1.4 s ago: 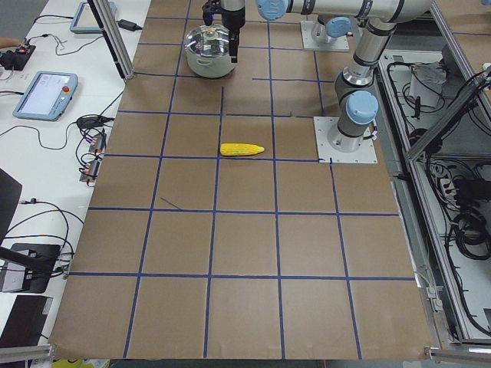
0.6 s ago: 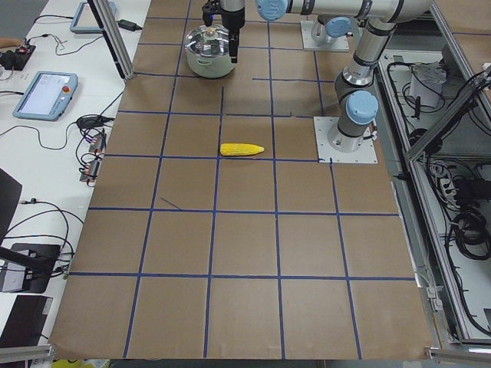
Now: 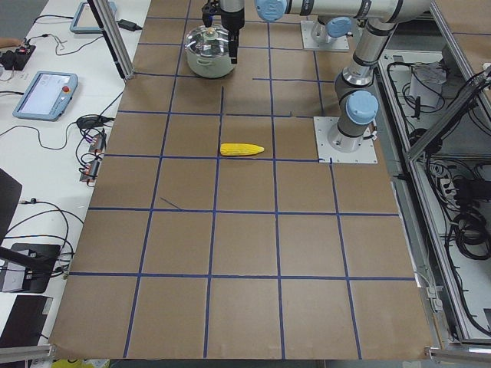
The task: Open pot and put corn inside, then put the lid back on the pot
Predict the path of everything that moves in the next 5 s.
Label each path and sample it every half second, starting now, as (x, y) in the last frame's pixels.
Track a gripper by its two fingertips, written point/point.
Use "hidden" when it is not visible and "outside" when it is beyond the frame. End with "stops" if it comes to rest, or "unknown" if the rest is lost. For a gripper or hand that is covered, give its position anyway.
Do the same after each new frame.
yellow corn cob: (241, 149) (241, 149) (241, 149) (241, 149) (241, 149) (241, 149) (241, 149) (241, 149) (240, 147) (239, 144) (230, 111)
glass pot lid: (210, 40) (210, 40) (210, 40) (210, 40) (210, 40) (210, 39) (211, 38) (211, 38) (218, 19) (224, 1) (227, 0)
robot's left gripper: (235, 64)/(236, 48) (235, 64)/(236, 49) (235, 65)/(236, 49) (238, 72)/(239, 56) (238, 93)/(238, 77) (234, 125)/(235, 108) (233, 142)/(234, 124) (233, 155)/(234, 137) (235, 155)/(236, 143) (234, 147)/(234, 142) (225, 116)/(225, 111)
robot's right gripper: outside (221, 8)/outside (212, 25)/(211, 15) (211, 34)/(210, 23) (212, 36)/(211, 26) (212, 38)/(211, 28) (212, 38)/(212, 32) (213, 33)/(213, 28) (217, 9)/(216, 3) outside outside

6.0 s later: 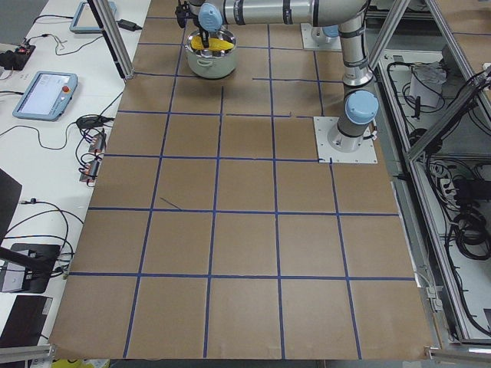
robot's left gripper: (207, 48)/(207, 44) (205, 43)/(205, 38) (203, 47)/(203, 38) (204, 50)/(205, 35) (210, 65)/(212, 50) (225, 74)/(226, 59) (225, 61)/(226, 45) stops
robot's right gripper: outside outside outside outside outside (218, 11)/(218, 5) (214, 29)/(214, 23) (215, 33)/(215, 28) (214, 36)/(214, 30) stops

